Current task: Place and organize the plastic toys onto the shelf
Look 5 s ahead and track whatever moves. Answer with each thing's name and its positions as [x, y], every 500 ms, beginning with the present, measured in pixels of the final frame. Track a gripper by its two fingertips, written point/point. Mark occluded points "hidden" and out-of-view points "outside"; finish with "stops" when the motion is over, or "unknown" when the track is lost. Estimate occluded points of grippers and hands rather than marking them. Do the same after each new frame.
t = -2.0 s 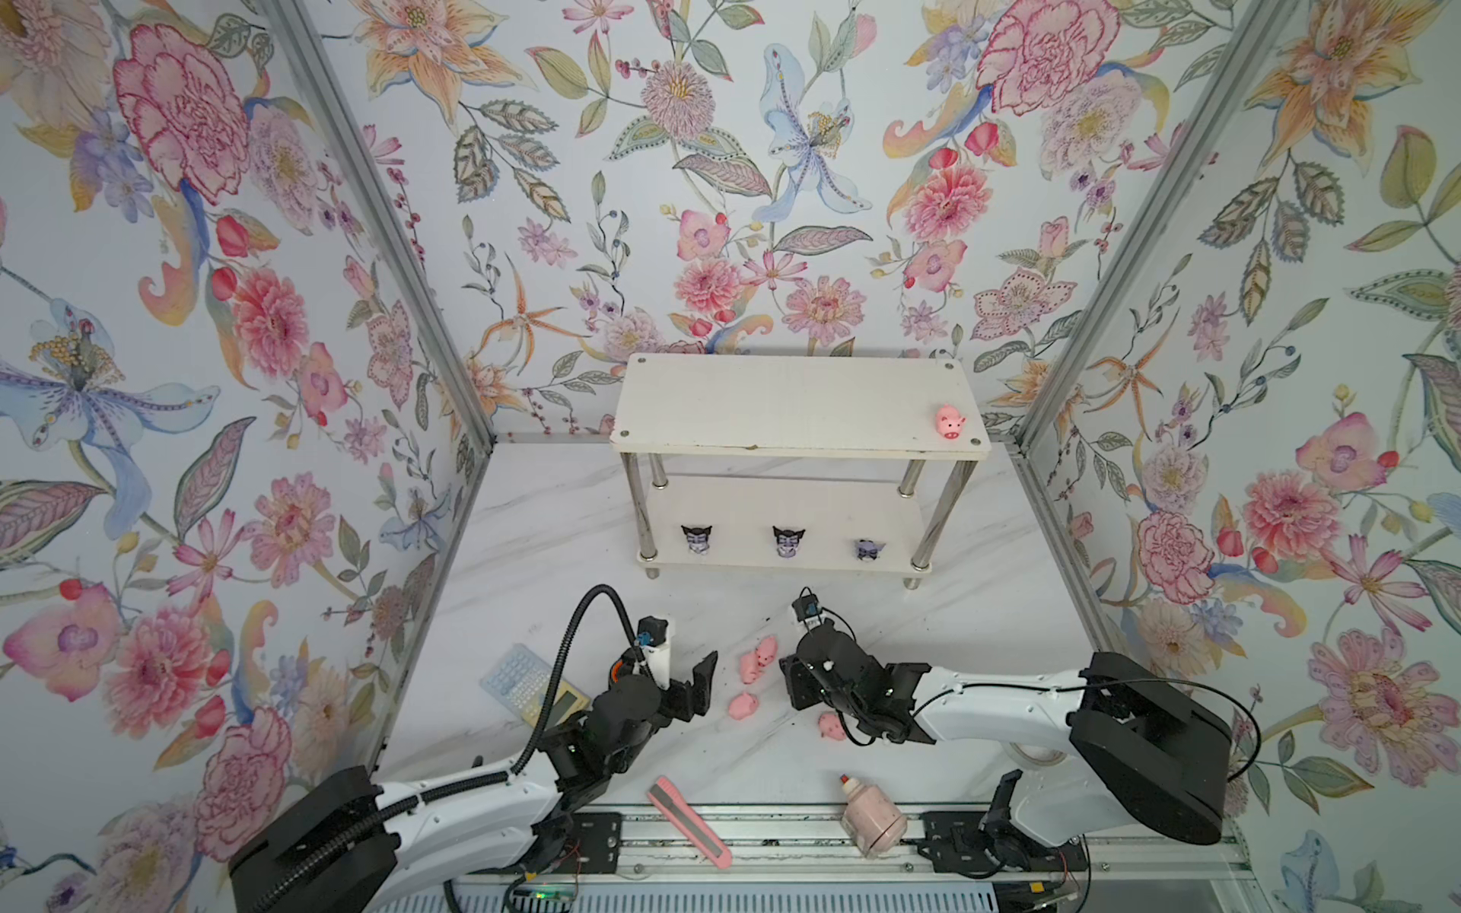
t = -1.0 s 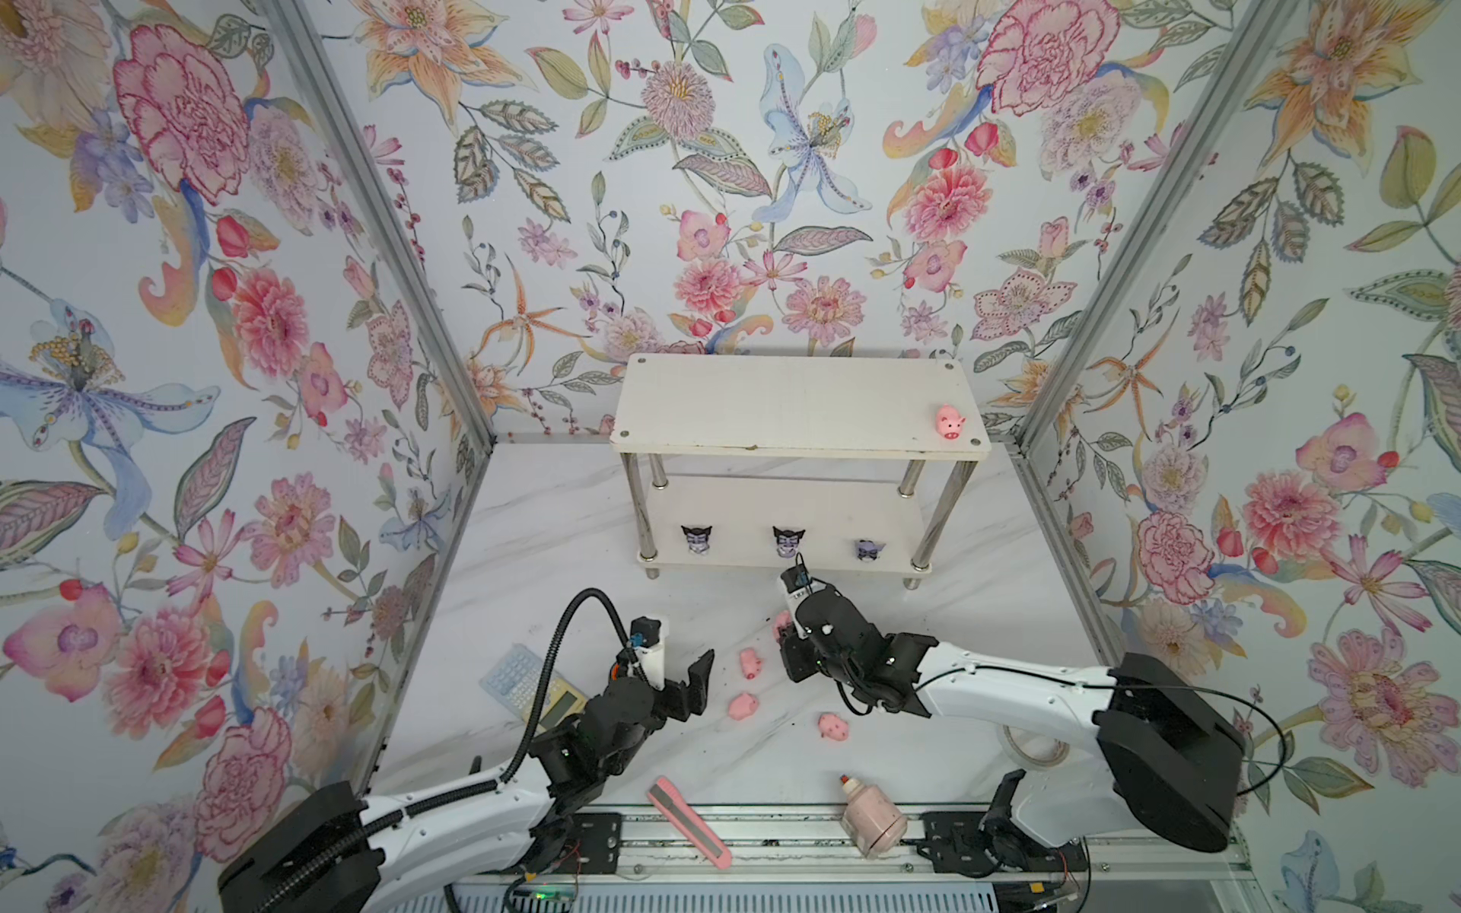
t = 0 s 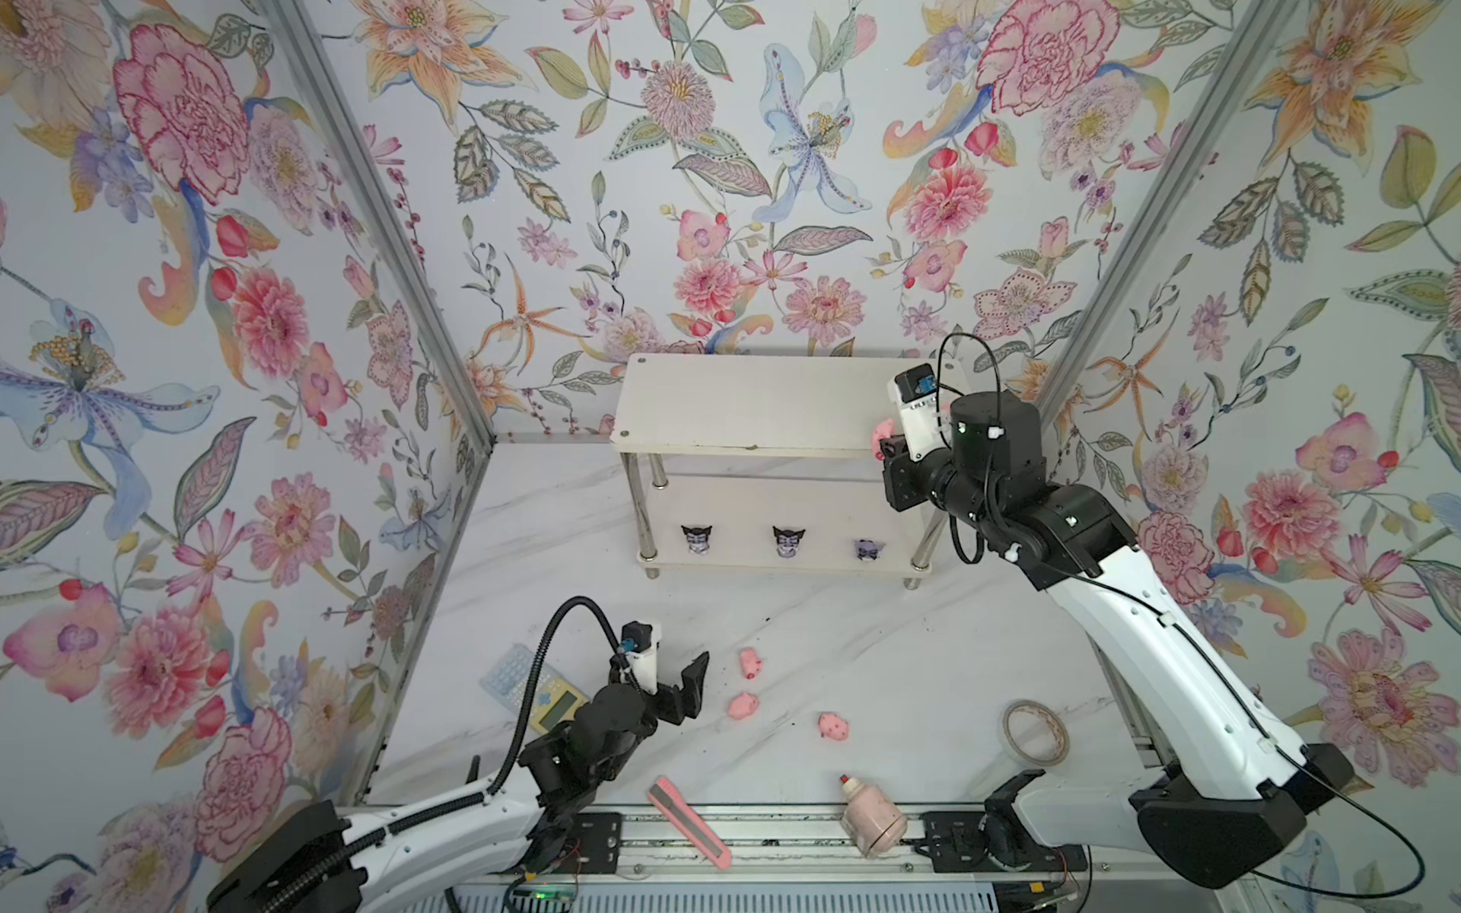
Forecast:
robot's left gripper: [659, 641]/[706, 655] [656, 643]/[705, 656] [656, 644]/[705, 658] [656, 645]/[705, 659] [656, 646]/[705, 659] [658, 646]/[704, 659] [668, 651]/[709, 665] [674, 653]/[717, 668] [674, 651]/[717, 666] [682, 652]/[728, 672] [712, 650]/[747, 666]
robot's right gripper: [881, 448]/[882, 448] [888, 430]/[891, 429] [874, 430]/[885, 425] [865, 435]/[895, 420] [859, 439]/[898, 419] [866, 496]/[866, 496] [789, 657]/[789, 657] [749, 663]/[749, 663] [715, 670]/[715, 670] [747, 611]/[747, 611] [791, 619]/[791, 619]

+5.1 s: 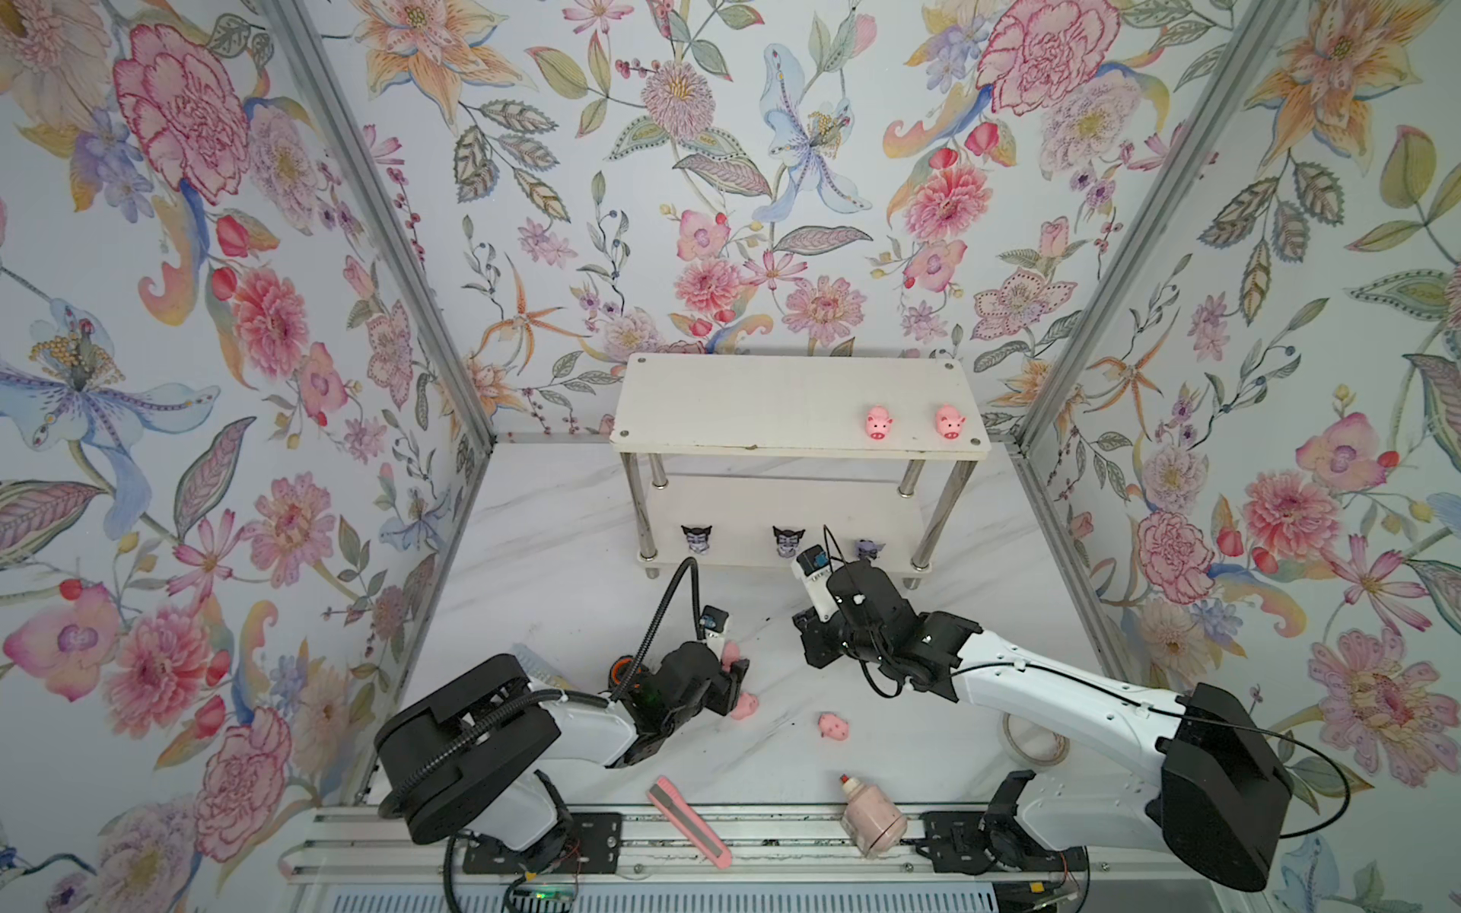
pink toy pig: [733, 657] [735, 657] [736, 657] [743, 643] [764, 573] [795, 453] hidden hidden hidden hidden hidden
robot's left gripper: [716, 650]/[747, 663] [734, 638]/[742, 642] [726, 642]/[753, 651] [739, 656]/[745, 658] [747, 551]/[753, 553] [783, 428]/[789, 429] [820, 409]/[826, 410] [819, 405]/[826, 405] [800, 407]/[825, 407] [797, 410]/[829, 409] [799, 410]/[839, 407]
robot's right gripper: [794, 618]/[794, 618] [808, 618]/[808, 618] [815, 620]/[815, 620] [815, 620]/[815, 620] [839, 607]/[839, 607] [870, 610]/[870, 610] [881, 610]/[882, 609] [884, 609]/[885, 608] stops

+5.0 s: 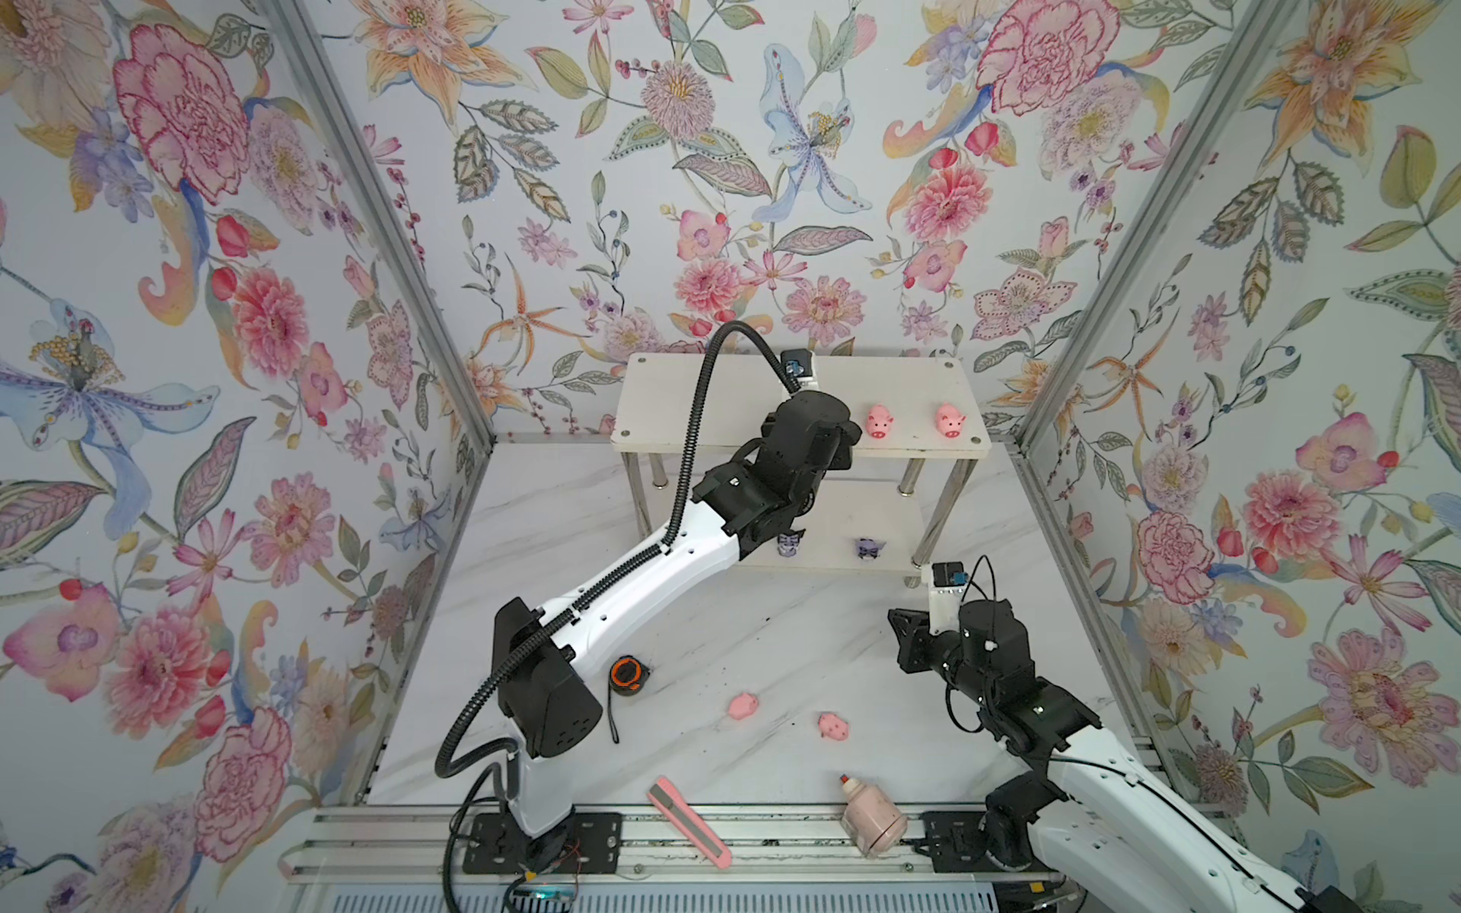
pink toy pig: [742, 705] [742, 705] [742, 705] [742, 705] [742, 705] [742, 705] hidden hidden [757, 646] stops
robot's left gripper: [798, 411]/[838, 408] [795, 403]/[836, 398] [734, 438]/[770, 435] [649, 575]/[679, 576] [647, 619]/[678, 623] [626, 624]/[659, 626] [624, 626]/[657, 628] [630, 628]/[663, 630] [642, 629]/[675, 632] [649, 629]/[682, 633] [673, 638]/[707, 645]
robot's right gripper: [889, 610]/[894, 610] [890, 610]/[896, 610] [889, 609]/[894, 608] [806, 678]/[815, 669] [752, 714]/[772, 684] [732, 707]/[747, 681] [729, 692]/[732, 688] [751, 637]/[768, 631] [759, 647]/[779, 640] [733, 663]/[754, 653] [763, 643]/[768, 641]

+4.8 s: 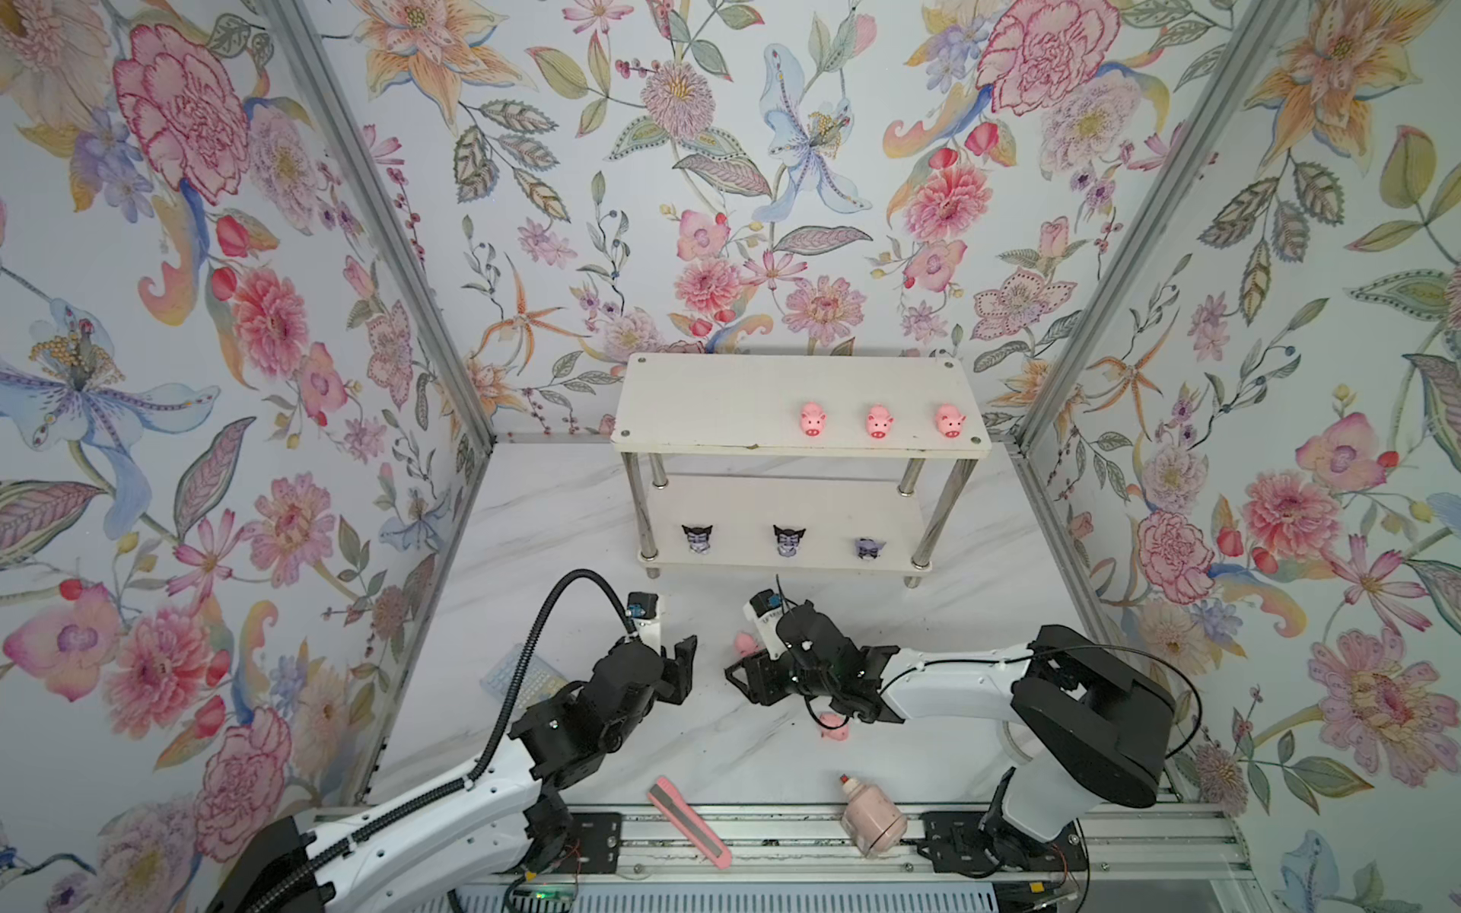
pink toy pig: [746, 648] [746, 648] hidden hidden hidden hidden hidden hidden [751, 507] hidden hidden
robot's left gripper: [660, 634]/[695, 639] [697, 646]/[731, 654] [734, 642]/[765, 649] [751, 637]/[778, 642] [747, 636]/[778, 642] [732, 637]/[768, 643] [744, 646]/[763, 649] [752, 629]/[766, 633] [741, 512]/[757, 518] [715, 420]/[730, 425] [737, 419]/[750, 424]
robot's right gripper: [728, 671]/[747, 660] [822, 617]/[822, 617] [847, 627]/[847, 627] [858, 622]/[859, 622] stops

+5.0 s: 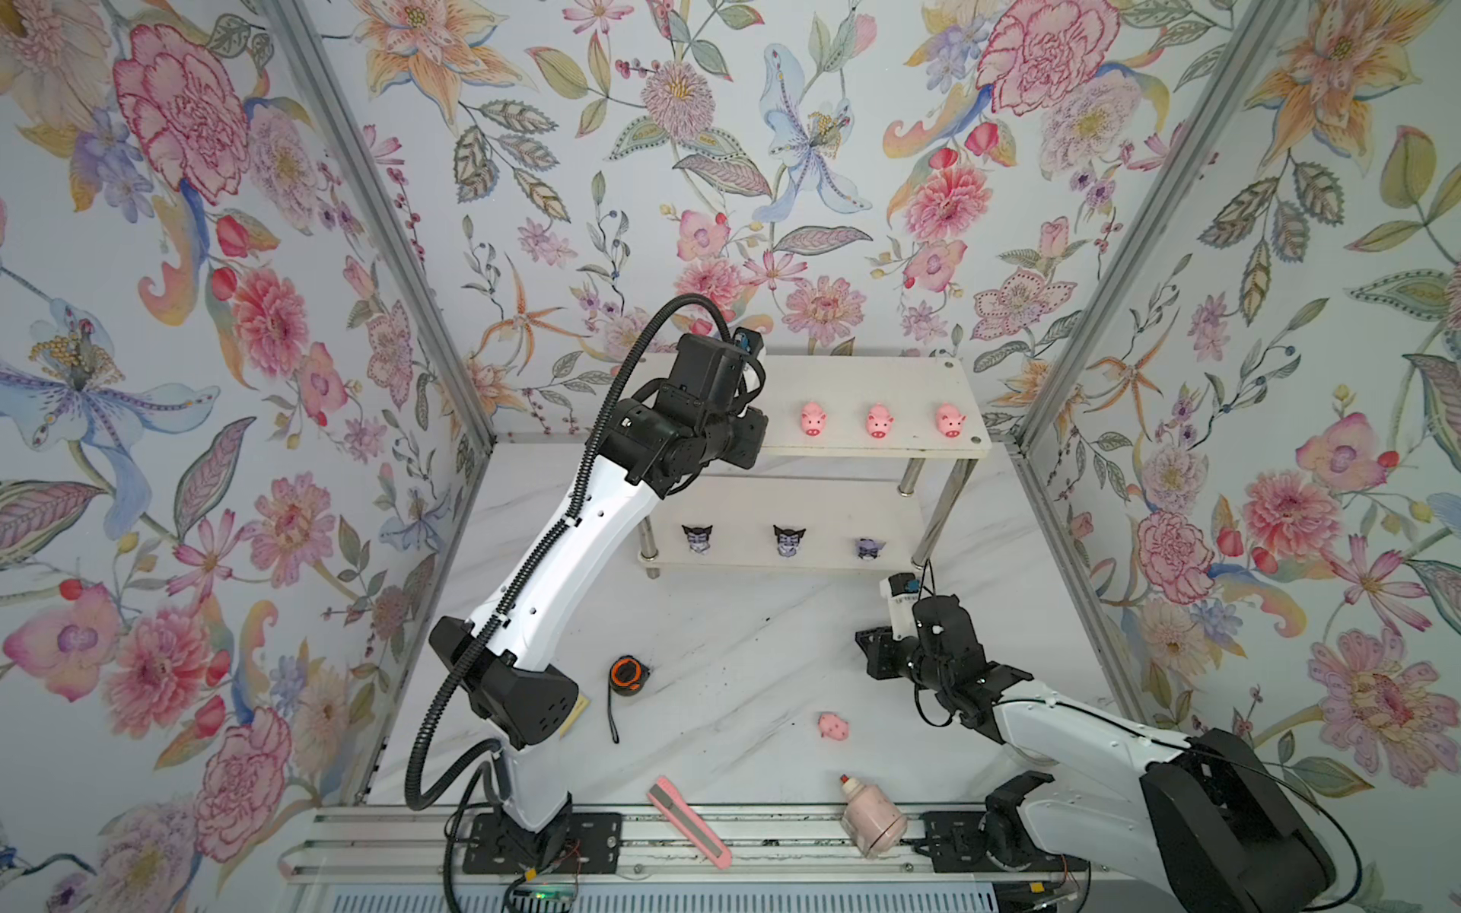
robot's left gripper: [737, 419]/[750, 424] [737, 418]/[763, 426] [735, 416]/[753, 422] [723, 414]/[748, 421] [719, 414]/[743, 421] [717, 416]/[737, 422] [714, 419]/[736, 426] [705, 415]/[745, 425] [647, 424]/[688, 433] [677, 501]/[713, 512] [686, 546]/[719, 560]
robot's right gripper: [857, 630]/[860, 629] [857, 629]/[861, 629] [857, 629]/[861, 629] [857, 630]/[861, 629] [857, 630]/[861, 629] [856, 630]/[860, 629] [856, 630]/[860, 629] [857, 629]/[861, 629] [859, 630]/[865, 629] [828, 662]/[858, 650] [817, 733]/[844, 715]

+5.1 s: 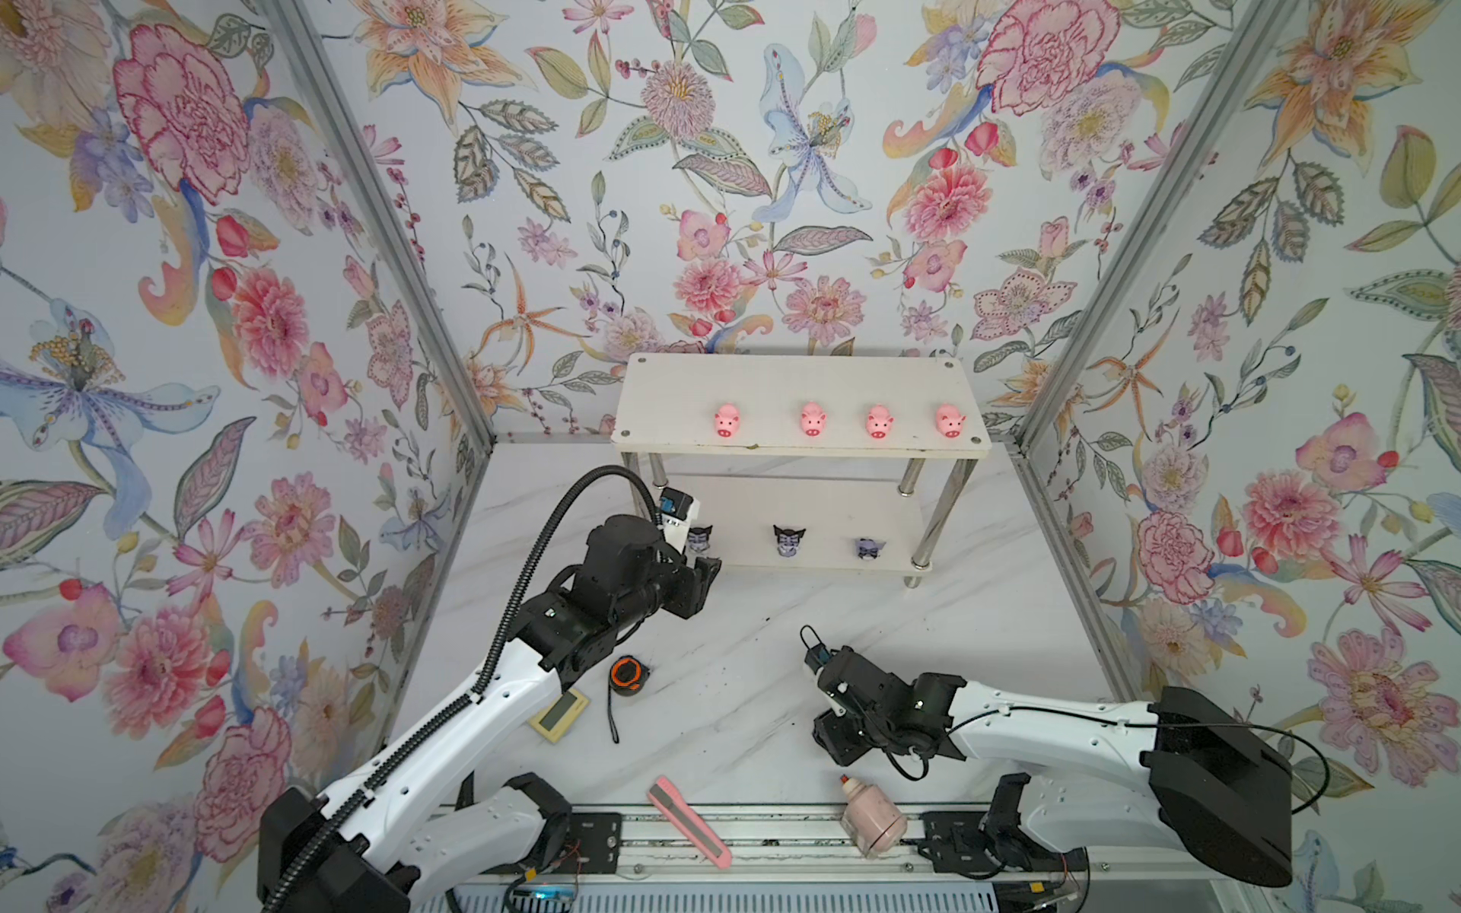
pink toy pig: hidden [753, 678] [751, 690] [767, 684] [751, 685] [731, 687] [714, 687] [708, 691] [701, 704] [696, 708] hidden
robot's left gripper: [686, 550]/[719, 564] [674, 582]/[707, 594] [670, 597]/[703, 608] [680, 597]/[712, 607] [684, 604]/[714, 614] [679, 606]/[710, 615] [672, 608]/[701, 616] [675, 658]/[701, 666] [667, 657]/[698, 664] [669, 675]/[703, 683] [680, 701]/[712, 711]
robot's right gripper: [814, 733]/[834, 718] [762, 688]/[767, 684] [735, 690]/[753, 681] [787, 671]/[808, 666] [799, 681]/[799, 681] [728, 699]/[728, 699] [715, 673]/[715, 673] [720, 668]/[720, 668] [713, 713]/[713, 713] [738, 704]/[738, 704] [792, 668]/[793, 667]

